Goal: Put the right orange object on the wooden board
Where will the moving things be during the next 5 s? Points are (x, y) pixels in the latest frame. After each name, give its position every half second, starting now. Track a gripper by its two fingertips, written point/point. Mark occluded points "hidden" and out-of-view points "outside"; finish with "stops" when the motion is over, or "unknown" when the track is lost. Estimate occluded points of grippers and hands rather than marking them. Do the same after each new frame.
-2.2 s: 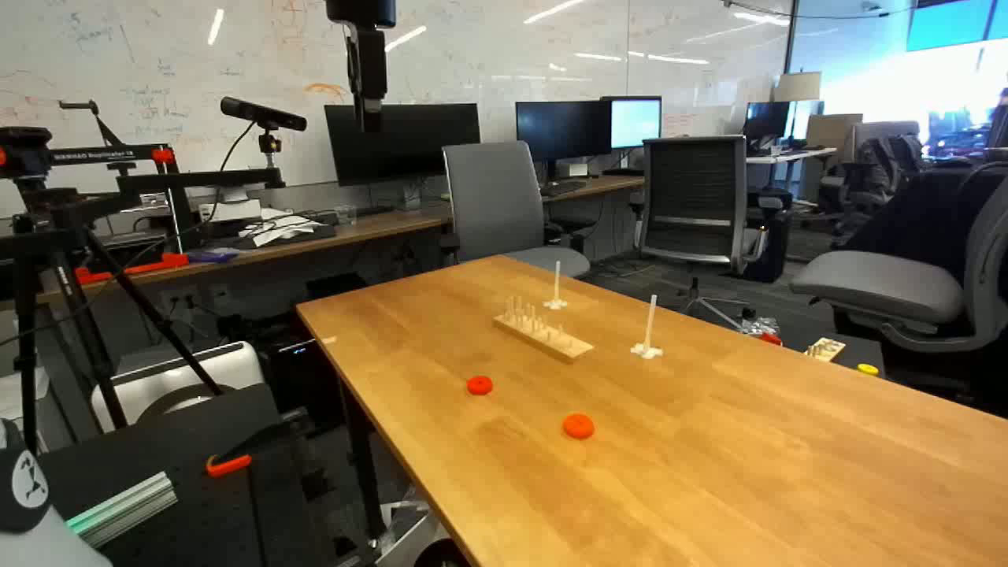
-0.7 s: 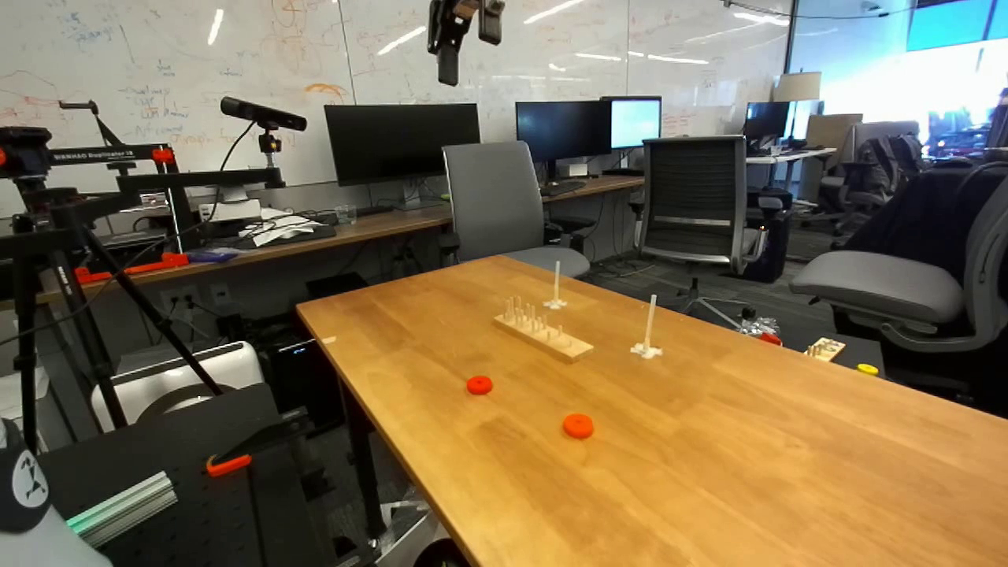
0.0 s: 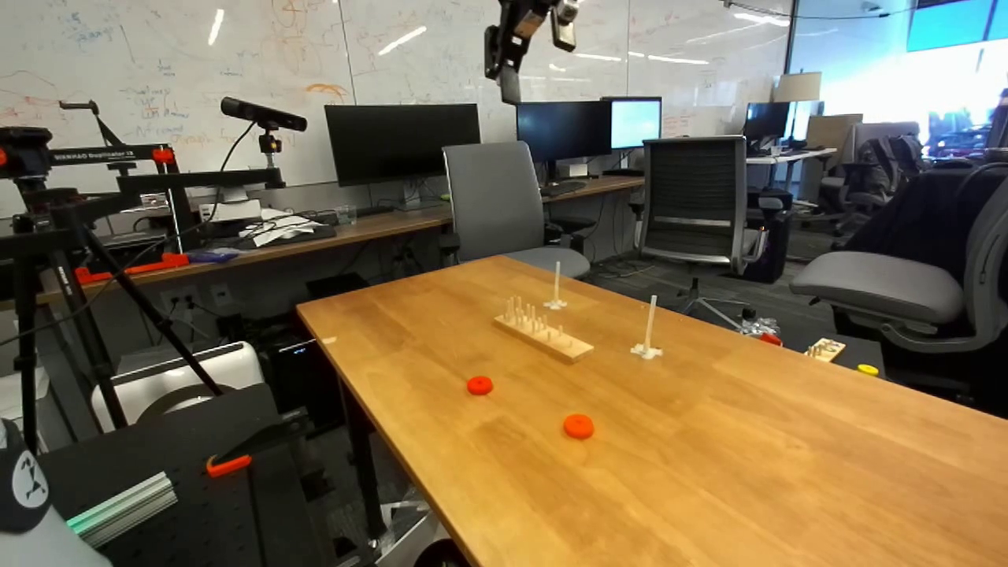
orange ring: (578, 425) (578, 425) (578, 425) (578, 425) (578, 425) (578, 425) (578, 425) (578, 425) (577, 425) (569, 433) (558, 409)
gripper: (568, 46)/(517, 99) (631, 98)/(559, 158) (613, 126)/(543, 166) (618, 286)/(562, 274) (626, 340)/(575, 314) (628, 377)/(576, 351) (620, 418)/(570, 386) (607, 436)/(557, 402) (597, 437)/(565, 413) (583, 444)/(562, 426) (573, 421)/(554, 405)

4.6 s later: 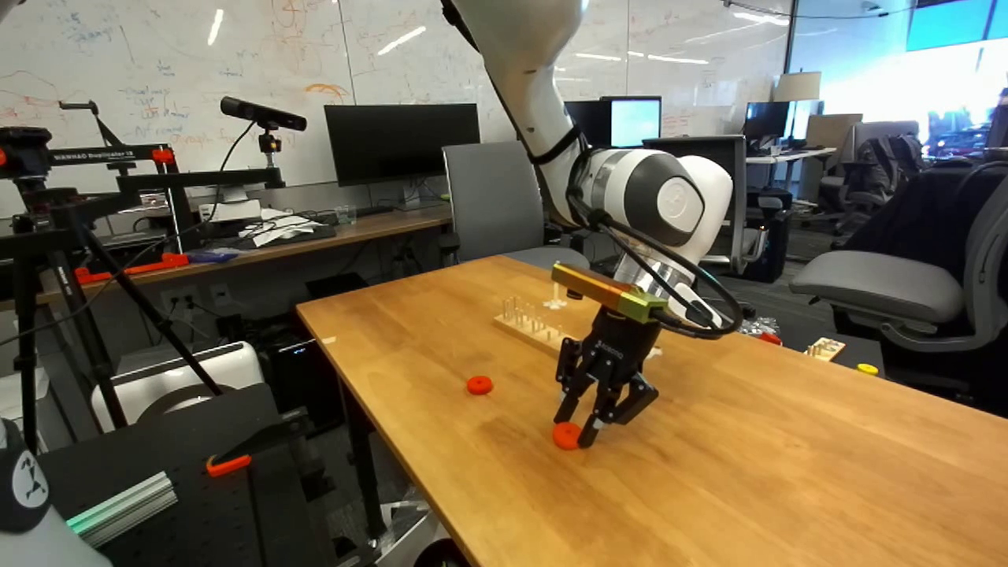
orange ring: (567, 435) (555, 402) (548, 361) (542, 322) (543, 325) (545, 328) (545, 328) (546, 329) (549, 328) (548, 328) (542, 337)
gripper: (582, 444)/(561, 426) (570, 411)/(552, 396) (559, 361)/(544, 349) (555, 325)/(542, 315) (559, 323)/(546, 314) (557, 331)/(545, 322) (557, 330)/(545, 321) (559, 333)/(546, 324) (561, 332)/(549, 323) (560, 332)/(548, 323) (554, 341)/(542, 331)

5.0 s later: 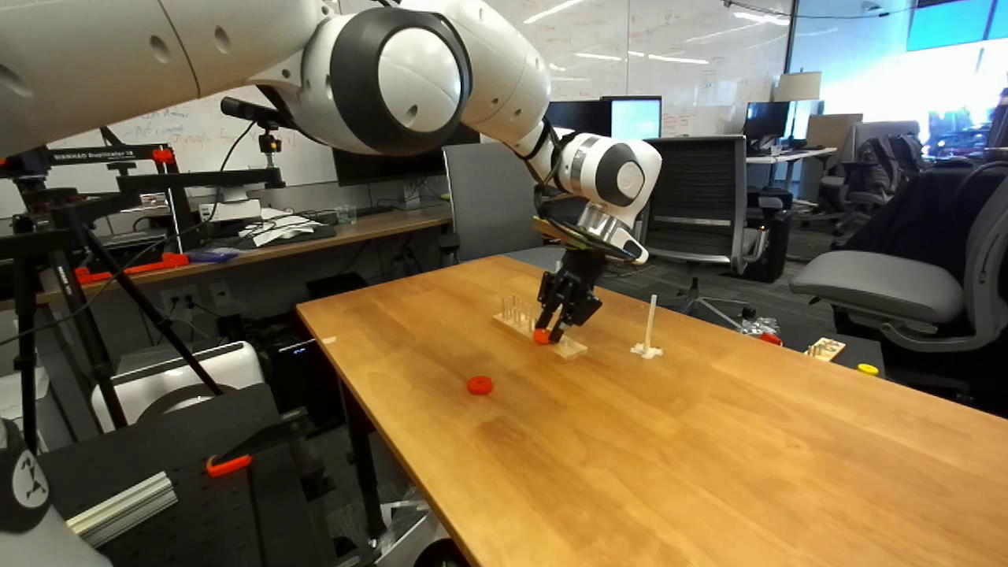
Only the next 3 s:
orange ring: (542, 337) (553, 332) (564, 326) (571, 340) (578, 354) stops
wooden peg board: (539, 331) (548, 325) (558, 320) (563, 333) (569, 346) stops
gripper: (554, 341)/(542, 331) (559, 344)/(538, 329) (579, 333)/(555, 316) (597, 318)/(570, 300) (576, 340)/(564, 331) (559, 358)/(559, 357) (581, 339)/(580, 339)

